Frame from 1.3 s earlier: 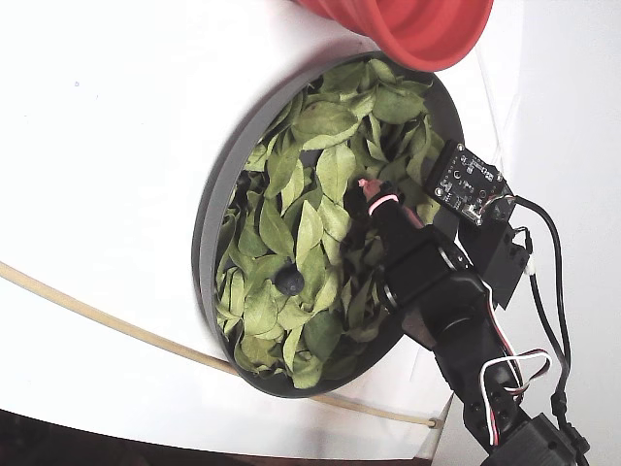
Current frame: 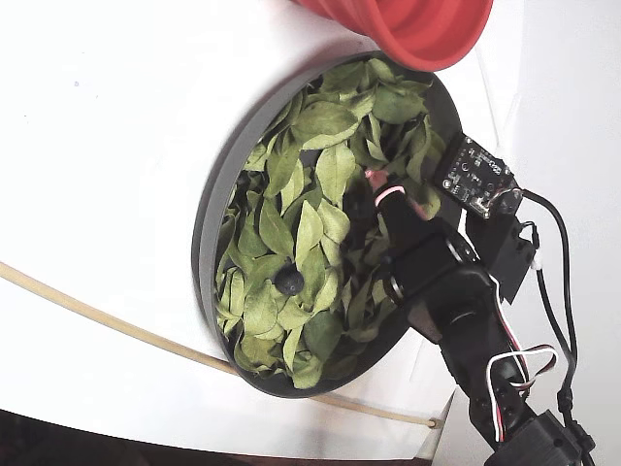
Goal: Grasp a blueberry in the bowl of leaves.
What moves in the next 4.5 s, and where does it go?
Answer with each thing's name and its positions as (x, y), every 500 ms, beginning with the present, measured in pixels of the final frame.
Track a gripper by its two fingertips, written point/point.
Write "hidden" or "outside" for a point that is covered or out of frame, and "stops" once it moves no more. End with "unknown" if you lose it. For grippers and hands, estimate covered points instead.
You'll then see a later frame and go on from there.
black robot gripper: (368, 174)/(383, 176) (363, 182)/(379, 184) (356, 187)/(375, 189) (356, 183)/(375, 187) (334, 189)/(352, 192) (338, 186)/(355, 188) (341, 190)/(358, 191) (340, 193)/(357, 193) (343, 189)/(361, 189) (353, 182)/(371, 183)

